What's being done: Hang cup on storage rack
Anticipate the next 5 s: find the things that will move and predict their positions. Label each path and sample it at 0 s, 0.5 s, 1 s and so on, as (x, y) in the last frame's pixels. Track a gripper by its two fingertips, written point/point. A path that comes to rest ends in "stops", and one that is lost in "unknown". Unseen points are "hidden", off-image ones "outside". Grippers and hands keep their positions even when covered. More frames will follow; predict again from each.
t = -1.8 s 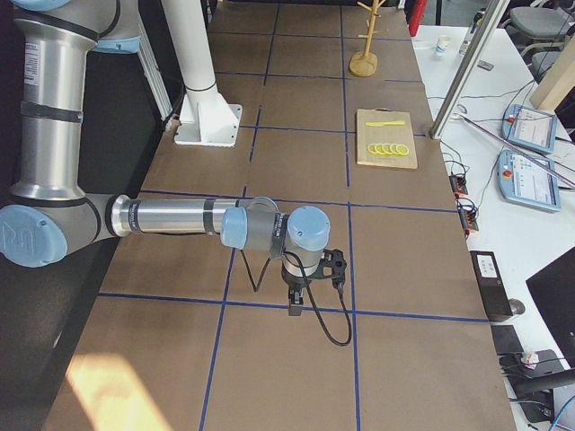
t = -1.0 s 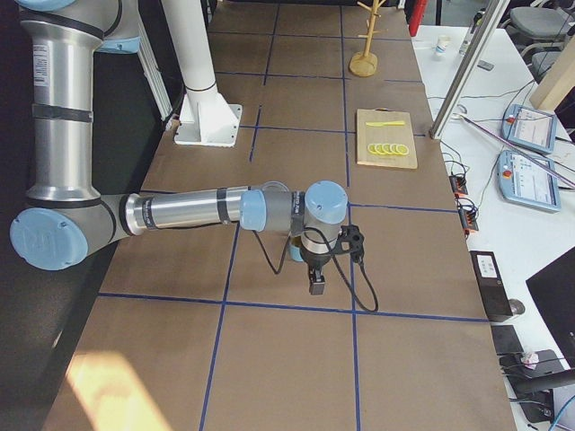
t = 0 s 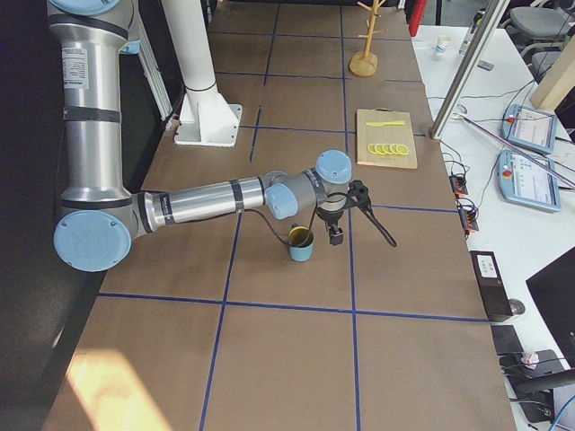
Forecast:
blue cup with yellow interior: (301, 244) (301, 244) (301, 242) (302, 236) (303, 230) (306, 187) (305, 137) (301, 123) (298, 117) stops
robot's right gripper: (322, 218)/(332, 242) (308, 229)/(317, 252) (300, 241)/(308, 264) (301, 252)/(305, 263) (305, 245)/(305, 246) (308, 196)/(308, 197) (304, 142)/(304, 142) (298, 121)/(298, 122) (298, 125)/(298, 126) (299, 112)/(301, 122) (314, 105)/(318, 120)

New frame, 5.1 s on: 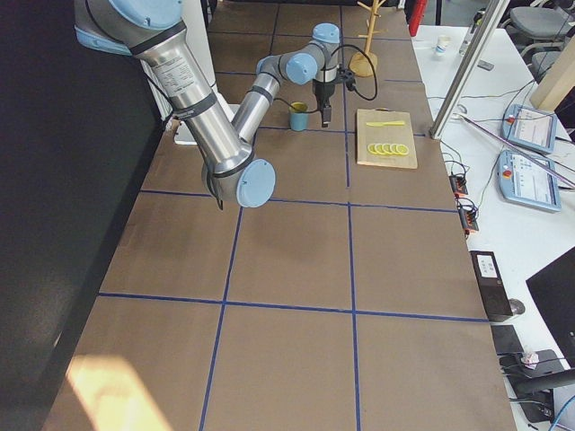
blue cup with yellow interior: (298, 117) hidden hidden (298, 117) (298, 117) (298, 117) (298, 117) (298, 117) (298, 117) (302, 113) (309, 105)
robot's left gripper: outside/(300, 5) outside/(304, 5) outside/(315, 3) (322, 19)/(313, 23) (316, 58)/(302, 60) (307, 85)/(291, 86) (302, 103)/(284, 107) (303, 112)/(285, 117) (302, 116)/(287, 120) (296, 119)/(293, 120) (297, 111)/(293, 112)
robot's right gripper: (320, 114)/(325, 129) (337, 181)/(350, 198) (319, 248)/(330, 274) (306, 266)/(316, 295) (309, 265)/(319, 294) stops

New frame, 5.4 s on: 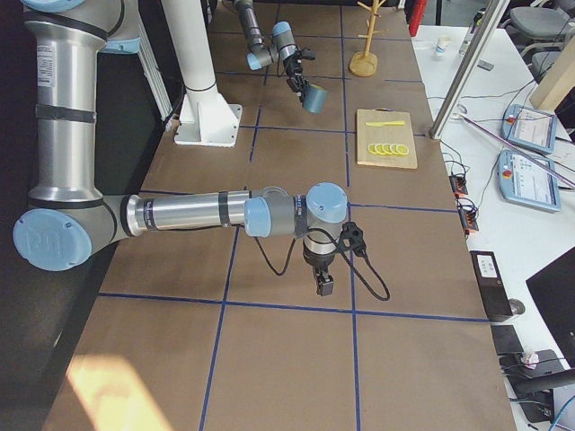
blue cup with yellow interior: (314, 99) (337, 73) (359, 47) (377, 27) (383, 18) (381, 17) (379, 19) (376, 20) stops
robot's left gripper: (305, 104)/(302, 104) (322, 85)/(323, 83) (345, 53)/(347, 49) (365, 31)/(367, 27) (374, 20)/(376, 15) (371, 20)/(373, 15) (368, 22)/(370, 18) (366, 23)/(368, 19) (364, 25)/(366, 20) (358, 29)/(365, 11) (342, 20)/(348, 1)

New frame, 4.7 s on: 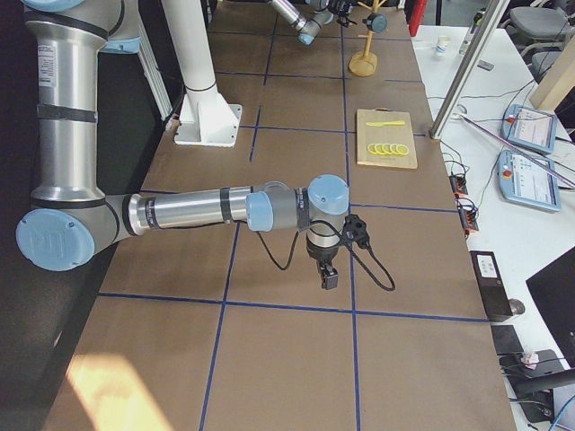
robot's left gripper: (353, 26)/(361, 7) (337, 21)/(342, 1) (332, 29)/(334, 12) (341, 4)/outside outside outside outside outside outside outside/(312, 1) outside/(314, 5)

